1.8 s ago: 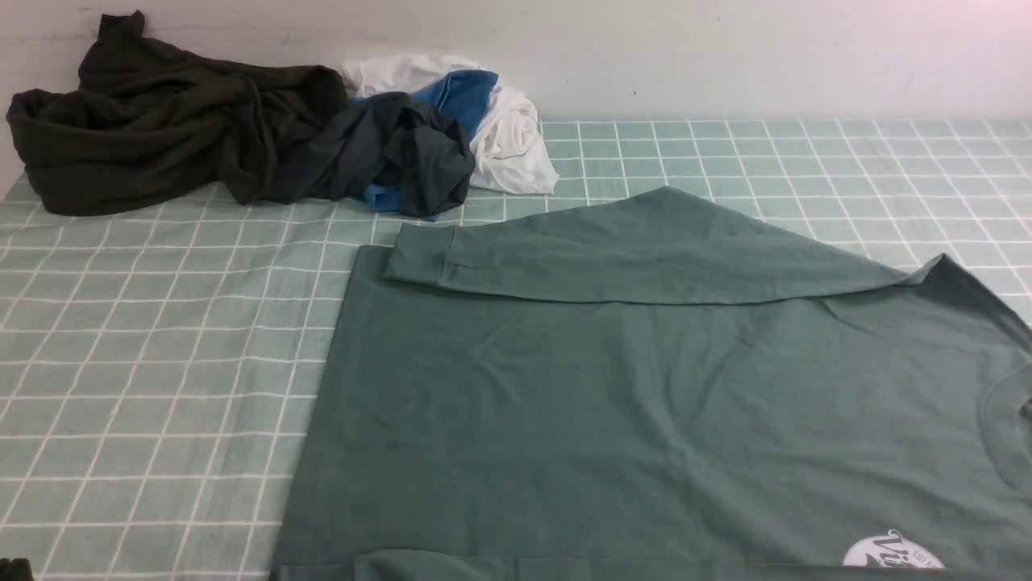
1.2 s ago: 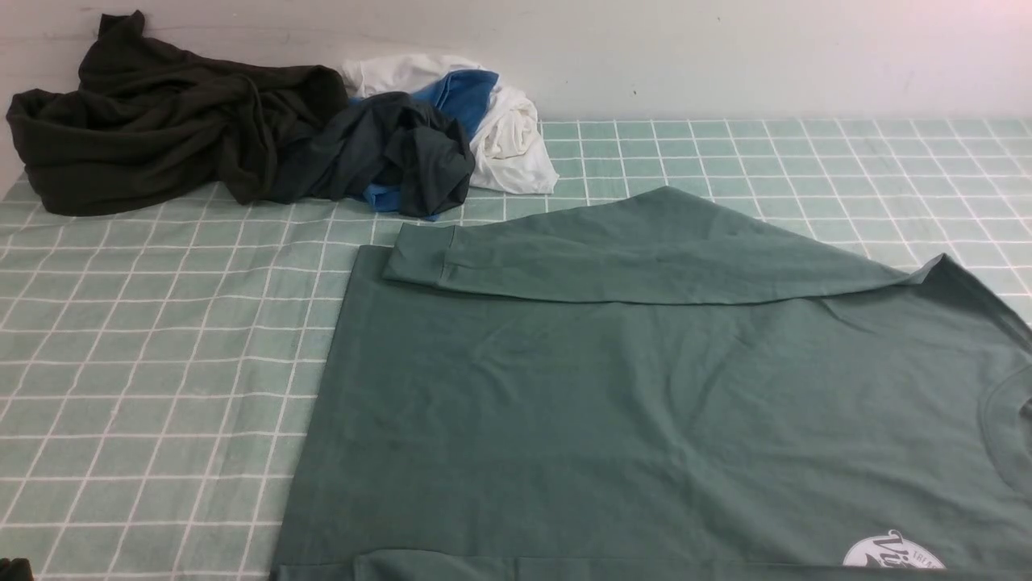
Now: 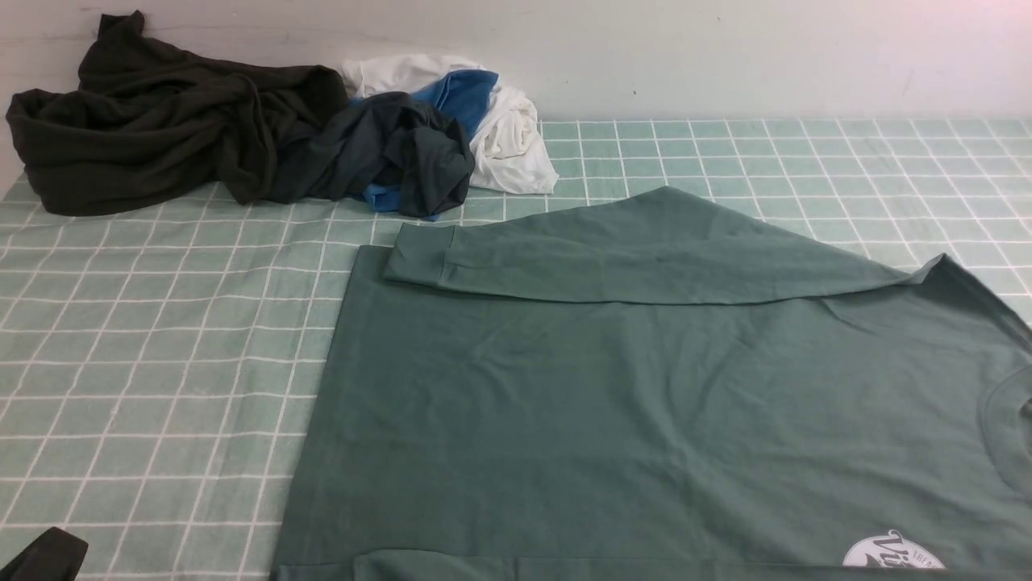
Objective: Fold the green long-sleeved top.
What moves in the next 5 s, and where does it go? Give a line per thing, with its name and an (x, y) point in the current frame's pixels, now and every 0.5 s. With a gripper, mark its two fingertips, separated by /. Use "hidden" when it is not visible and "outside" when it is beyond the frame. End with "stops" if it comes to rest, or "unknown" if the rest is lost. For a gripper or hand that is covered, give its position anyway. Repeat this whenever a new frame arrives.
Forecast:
robot's left gripper: (68, 551)/(68, 551) (43, 526)/(43, 526) (14, 401)/(14, 401) (278, 529)/(294, 550) (376, 557)/outside (373, 554)/(373, 555) (394, 343)/(396, 346) (369, 242)/(418, 266) (388, 250)/(431, 257) (410, 242)/(412, 242) (334, 333)/(336, 333)
robot's right gripper: outside outside outside (958, 565)/(958, 565) outside (960, 567)/(960, 567) (997, 506)/(1023, 498) (979, 414)/(1021, 400) (927, 362)/(967, 348) (922, 370)/(961, 356) (980, 330)/(1025, 317)

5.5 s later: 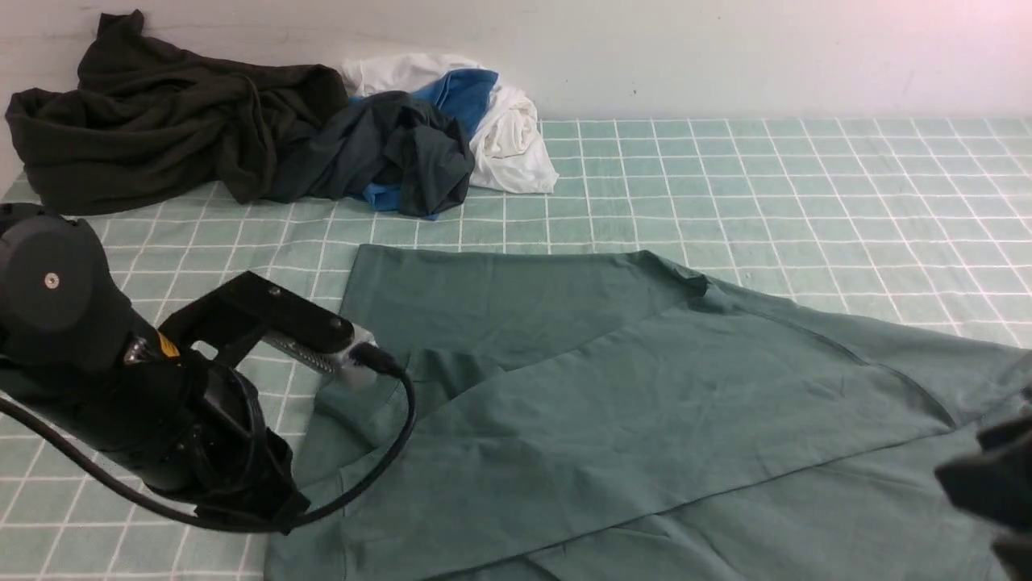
green long-sleeved top: (664, 462) (664, 462) (664, 462) (664, 462) (639, 473) (639, 473) (639, 473) (628, 448) (616, 382) (624, 345) (629, 355)
robot's left gripper: (261, 492)/(286, 511) outside outside outside outside outside outside outside (295, 249)/(297, 252) (326, 227)/(332, 234) (313, 219)/(347, 234)
robot's right gripper: (958, 471)/(995, 445) (957, 575)/(989, 543) outside/(980, 550) outside/(974, 549) outside outside outside outside (821, 276)/(822, 273) (732, 238)/(744, 218) (881, 280)/(935, 270)

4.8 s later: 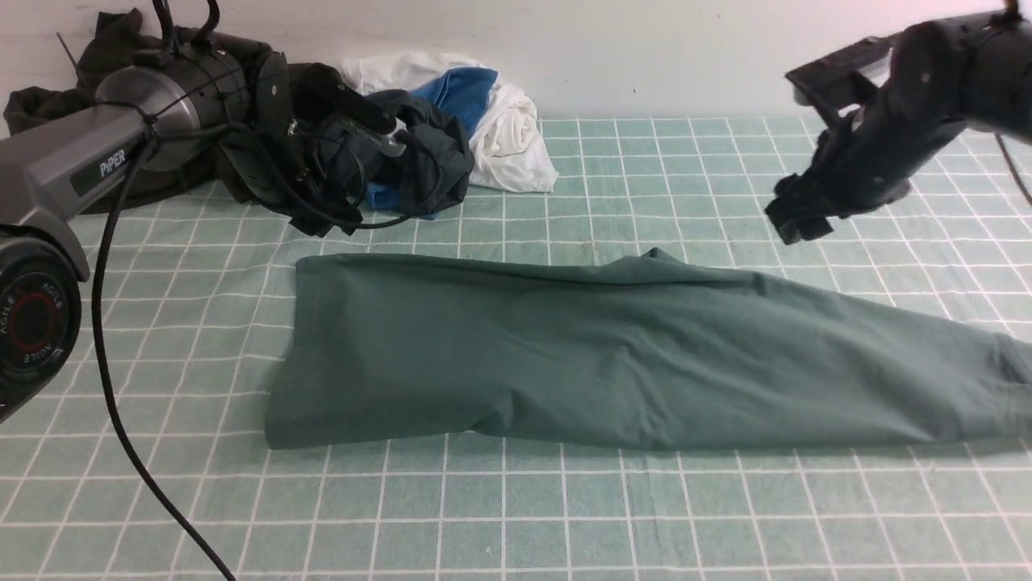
green long-sleeved top: (629, 355) (629, 355) (629, 355) (658, 350) (545, 320) (503, 360) stops
robot's left gripper: (295, 205)/(325, 226) (356, 245)/(367, 250) (360, 257)/(360, 257) (302, 155)/(302, 155) outside outside outside outside stops
robot's right gripper: (780, 233)/(826, 212) (977, 366)/(1030, 369) (1015, 424)/outside outside (577, 146)/(582, 143) (338, 292)/(372, 265) (543, 180)/(561, 166) (880, 168)/(881, 167) outside outside outside

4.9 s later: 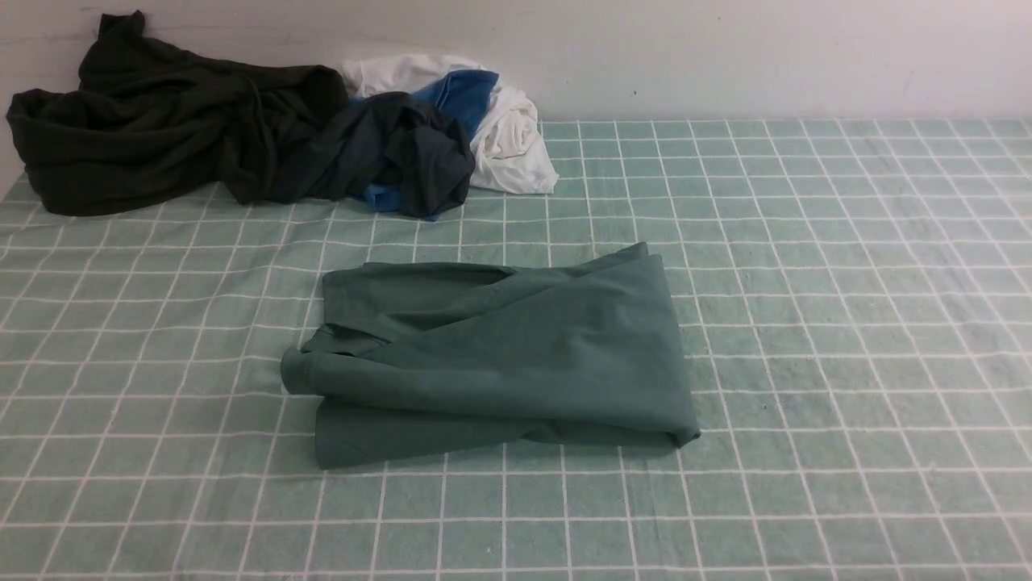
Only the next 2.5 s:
robot's left gripper: outside outside outside outside outside (0, 579)/(0, 579)

